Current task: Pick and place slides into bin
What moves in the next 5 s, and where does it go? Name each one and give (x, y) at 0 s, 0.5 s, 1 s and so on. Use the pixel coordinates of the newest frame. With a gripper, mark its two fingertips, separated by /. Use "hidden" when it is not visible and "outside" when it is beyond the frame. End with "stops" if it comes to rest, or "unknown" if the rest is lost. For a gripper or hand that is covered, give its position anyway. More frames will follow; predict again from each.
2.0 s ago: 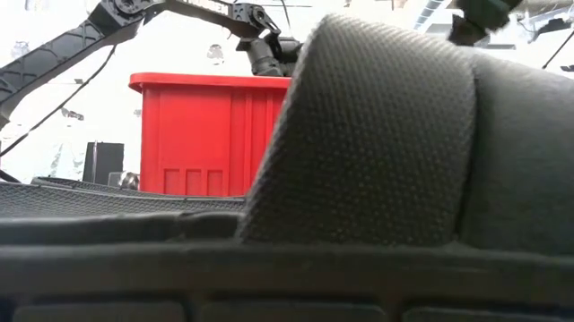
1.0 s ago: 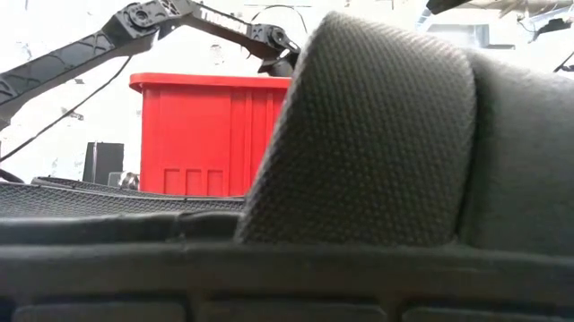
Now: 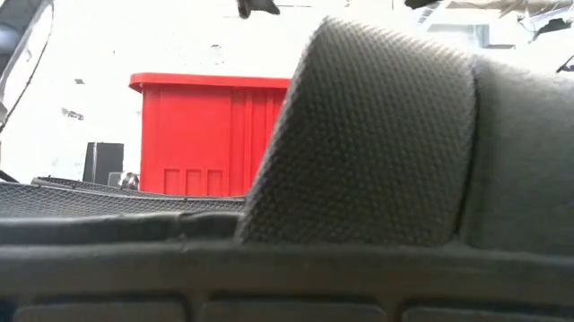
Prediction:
robot's left gripper: (279, 13)/(279, 13) outside outside (182, 32)/(182, 32) (144, 26)/(144, 26) (74, 32)/(74, 32) outside outside (8, 91)/(8, 91) (110, 101)/(102, 105) (86, 115)/(47, 133)
robot's right gripper: (404, 4)/(409, 7) outside outside outside outside (571, 18)/(550, 36) outside outside outside outside outside

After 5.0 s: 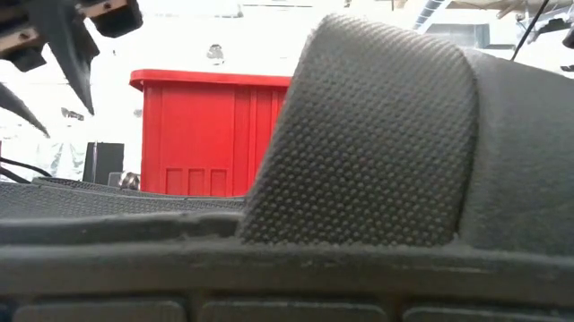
black slide with brown sole: (251, 195) (251, 195) (251, 195) (254, 195) (259, 195) (273, 182) (265, 76) (281, 3) (228, 5) hidden hidden
robot's left gripper: (86, 115)/(47, 133) (57, 135)/(15, 159) (87, 163)/(47, 184) (88, 191)/(41, 208) (71, 235)/(68, 235) (100, 176)/(100, 176) outside outside outside (209, 58)/(209, 58) (210, 104)/(210, 104)
robot's right gripper: outside outside outside/(572, 116) outside outside/(571, 109) outside/(561, 105) stops

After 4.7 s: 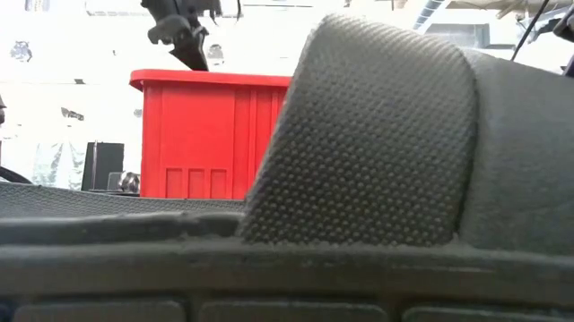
robot's left gripper: (210, 82)/(210, 82) (209, 108)/(209, 108) (206, 113)/(206, 113) (208, 127)/(208, 127) (208, 145)/(208, 145) (210, 144)/(207, 145) (207, 145)/(202, 146) (217, 108)/(213, 108) (212, 49)/(205, 48) (185, 1)/outside (115, 19)/(84, 20)

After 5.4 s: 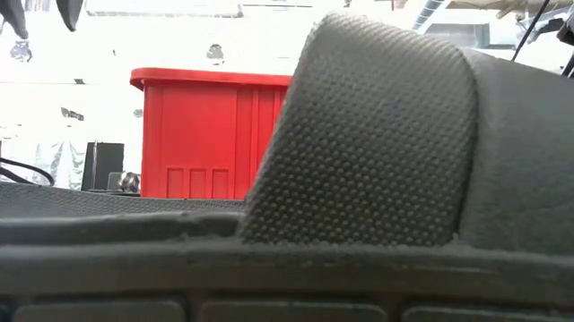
black slide with textured strap: (332, 215) (332, 215) (332, 215) (332, 215) (332, 215) (335, 215) (336, 209) (325, 195) (260, 104) (277, 59) (294, 14)
robot's left gripper: (66, 33)/(24, 38) outside outside outside outside outside outside (3, 131)/outside (70, 25)/(69, 25) outside outside
robot's right gripper: (568, 95)/(556, 104) (568, 94)/(556, 103) (570, 93)/(557, 103) outside/(562, 99) outside outside outside outside outside outside outside

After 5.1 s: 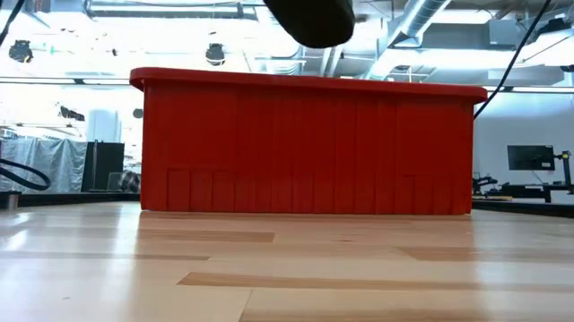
black slide with textured strap: (298, 5) (264, 15) (261, 88) hidden hidden hidden hidden hidden hidden hidden hidden
robot's left gripper: outside outside (255, 43)/(255, 43) (259, 97)/(259, 97) (257, 110)/(257, 110) (261, 108)/(261, 108) stops

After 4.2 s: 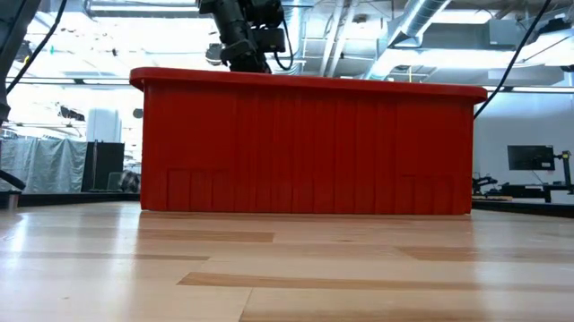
robot's left gripper: (265, 105)/(265, 105) (265, 105)/(265, 105) (264, 106)/(264, 106) (265, 105)/(265, 105) (268, 109)/(268, 109) (257, 137)/(257, 137) (260, 137)/(259, 136) (251, 136)/(249, 135) (247, 67)/(245, 60) outside outside

